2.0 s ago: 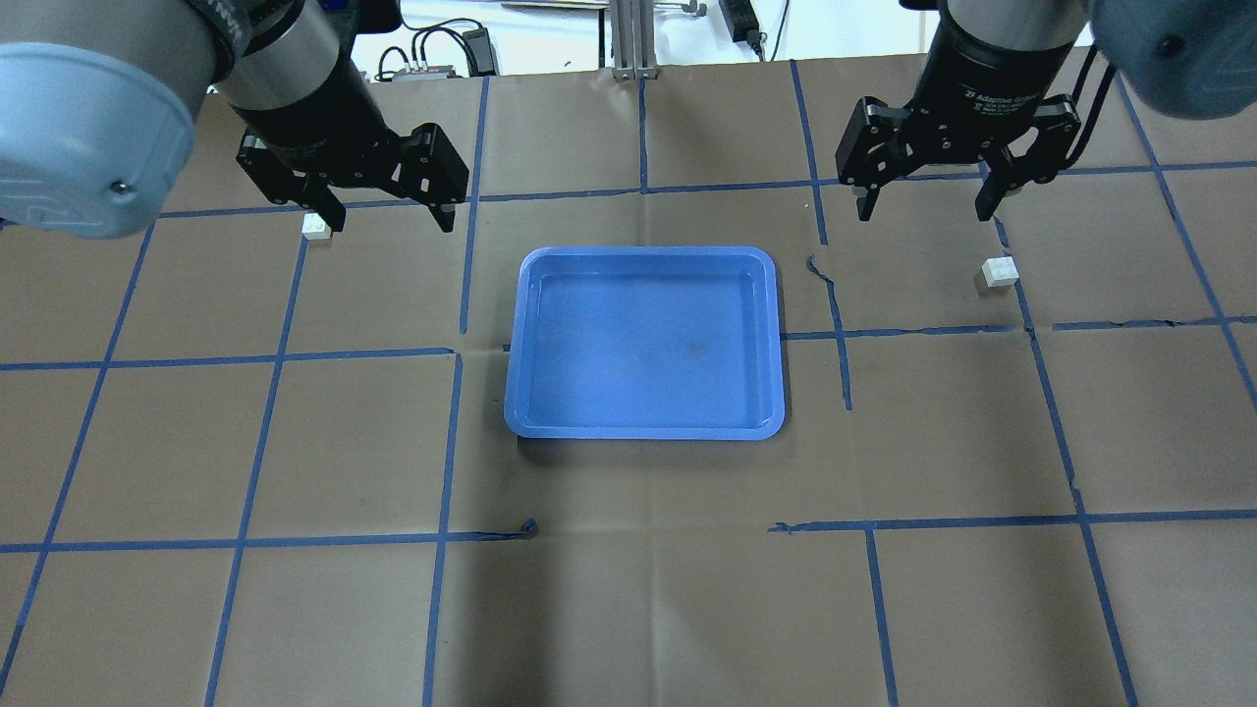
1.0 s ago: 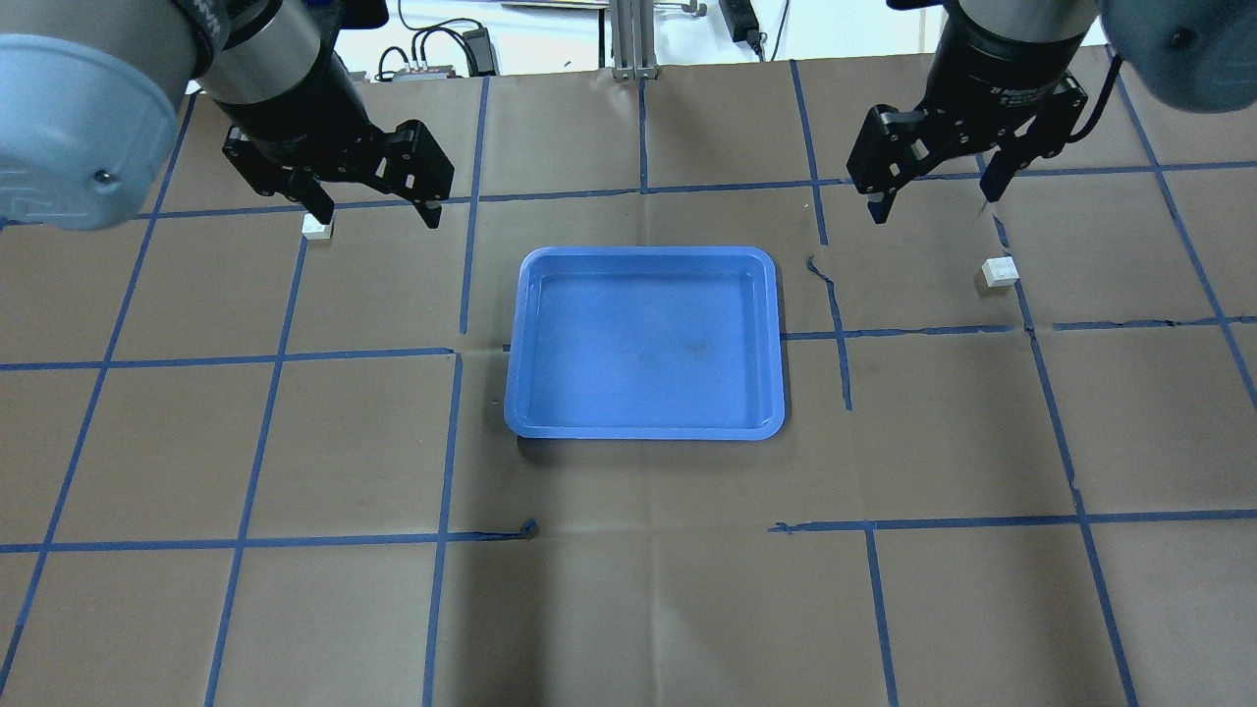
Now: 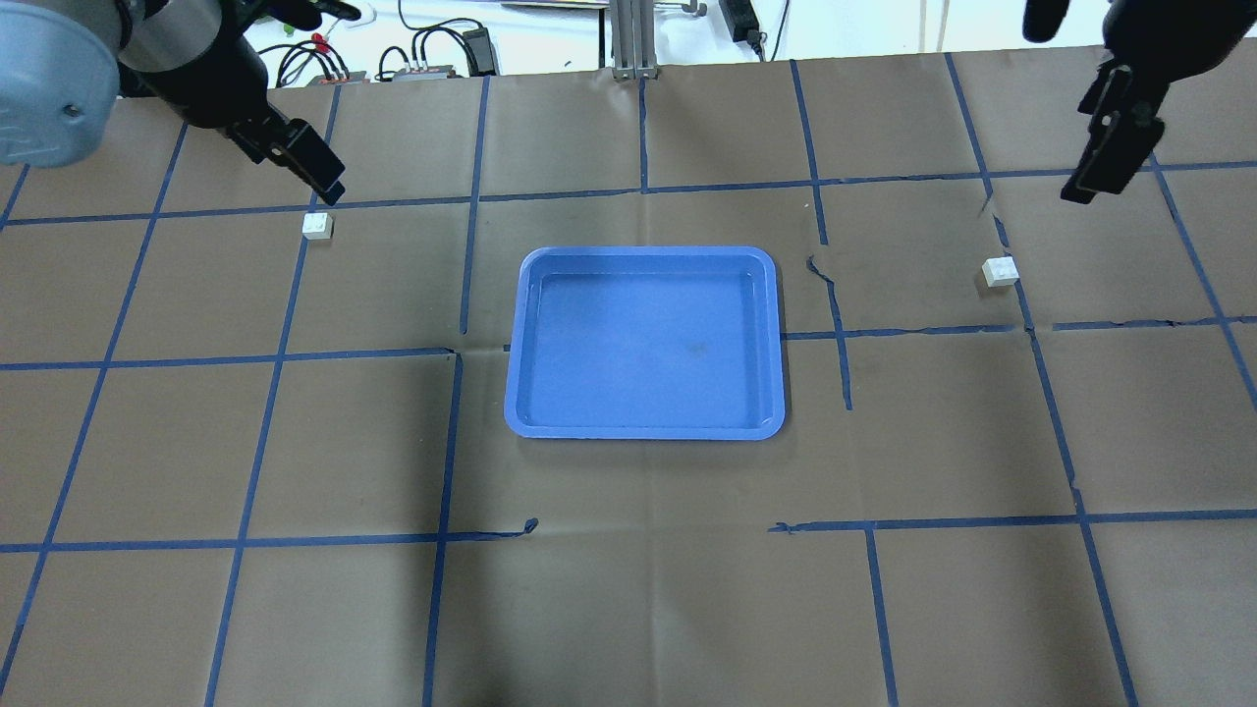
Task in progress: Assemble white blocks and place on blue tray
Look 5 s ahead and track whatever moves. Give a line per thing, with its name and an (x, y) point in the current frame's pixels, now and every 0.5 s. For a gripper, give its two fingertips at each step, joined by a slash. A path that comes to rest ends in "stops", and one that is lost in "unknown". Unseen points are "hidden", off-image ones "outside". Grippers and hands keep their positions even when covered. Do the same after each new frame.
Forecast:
white block: (316, 226) (316, 226) (316, 226) (316, 226) (316, 226) (317, 227) (318, 229) (318, 228) (393, 212) (504, 241) (615, 297)
white block: (998, 273) (998, 273) (998, 273) (998, 273) (998, 273) (998, 273) (998, 273) (998, 273) (999, 277) (1008, 265) (1019, 245)
robot's left gripper: (263, 161)/(326, 201) (236, 176)/(267, 228) (266, 184)/(272, 240) (282, 204)/(281, 257) (296, 209)/(294, 260) (305, 210)/(300, 258) (310, 218)/(306, 257) (310, 223)/(308, 242) (370, 203)/(368, 223) (513, 228)/(509, 250) (603, 286)/(597, 308)
robot's right gripper: (1081, 197)/(1093, 116) (1137, 192)/(1104, 114) (1135, 222)/(1097, 154) (1067, 247)/(1044, 186) (1026, 266)/(1010, 208) (1019, 289)/(1001, 233) (1017, 304)/(1000, 247) (1015, 305)/(999, 250) (1006, 299)/(995, 262) (1005, 288)/(999, 265) (1019, 263)/(1013, 239)

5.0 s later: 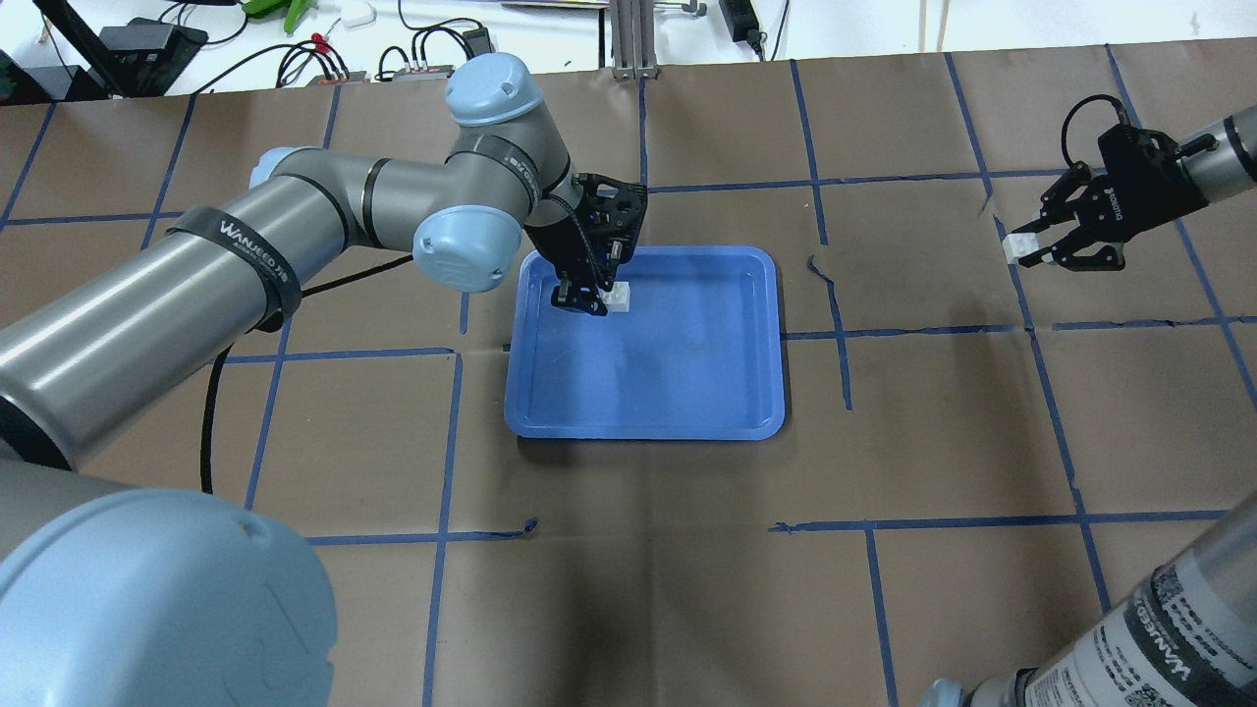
white block: (615, 297) (623, 342) (623, 353) stops
white block: (1019, 245) (1008, 238) (986, 257) (931, 306) (863, 308) (781, 309) (696, 330) (669, 342) (666, 346) stops
robot's left gripper: (603, 286)/(597, 308) (613, 332)/(607, 354) (617, 344)/(611, 370) (614, 304)/(601, 365) (572, 280)/(563, 349) (489, 272)/(497, 348) (405, 259)/(455, 327) (368, 239)/(456, 276) (360, 230)/(458, 250) (355, 210)/(453, 229) (335, 210)/(433, 225)
robot's right gripper: (1019, 263)/(1013, 239) (1009, 254)/(1003, 229) (962, 298)/(955, 272) (920, 325)/(913, 298) (864, 324)/(860, 297) (780, 325)/(780, 299) (686, 345)/(689, 319) (664, 359)/(666, 333) (664, 359)/(665, 334) (662, 367)/(663, 342) (657, 369)/(659, 344)

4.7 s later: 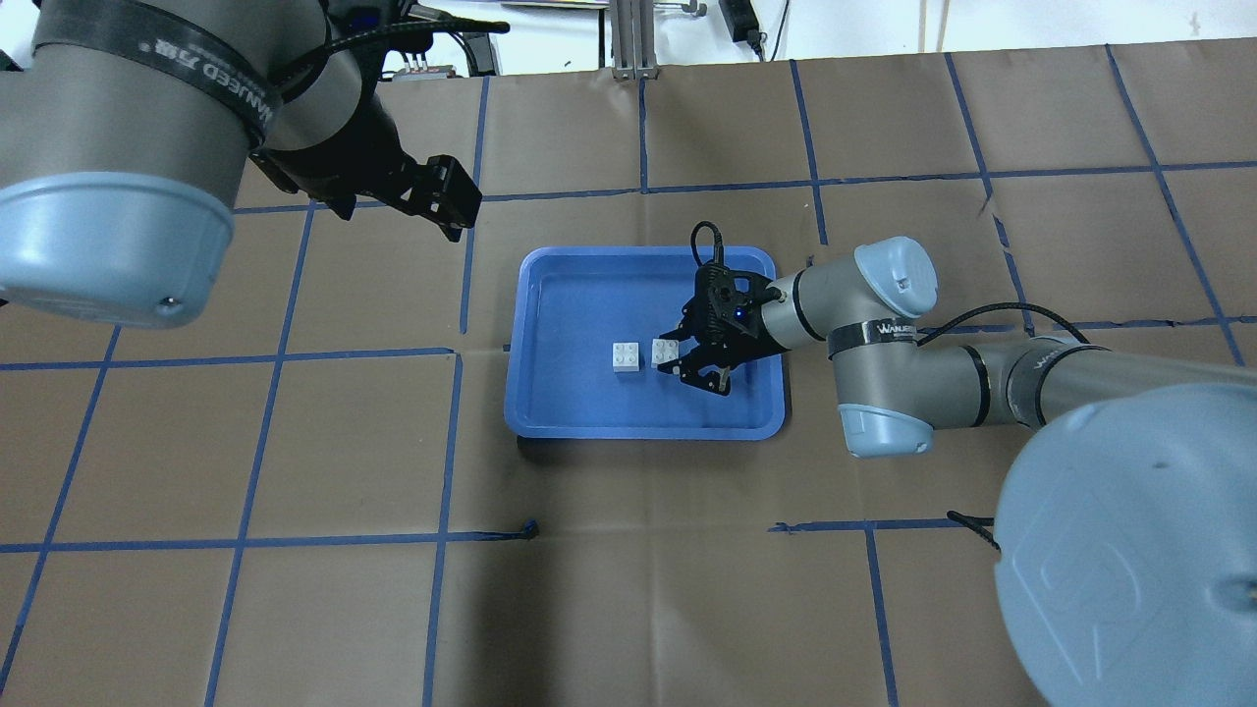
robot's left gripper: (345, 206)/(443, 223) (332, 220)/(431, 235) (313, 235)/(417, 242) (298, 252)/(403, 252) (294, 257)/(399, 257) stops
robot's right gripper: (660, 368)/(661, 343) (657, 369)/(658, 345) (651, 374)/(653, 349) (650, 373)/(651, 349) (651, 369)/(653, 344) (652, 370)/(654, 346) (651, 372)/(653, 348) (649, 374)/(650, 349) (647, 375)/(649, 347) (649, 385)/(653, 331) (649, 356)/(662, 295)

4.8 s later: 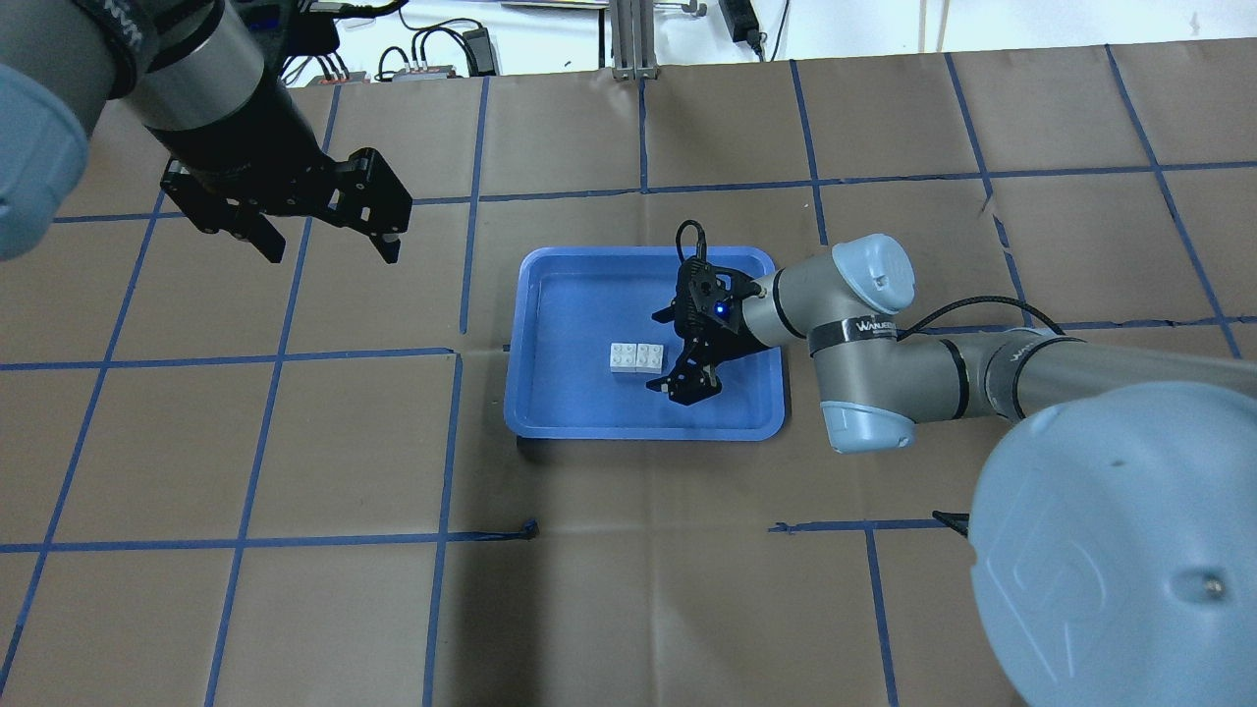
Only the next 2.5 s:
robot's right gripper: (649, 372)/(658, 310) (663, 345)/(680, 286) (708, 333)/(729, 274) (757, 294)/(805, 244) (801, 241)/(887, 217) (875, 199)/(980, 184)

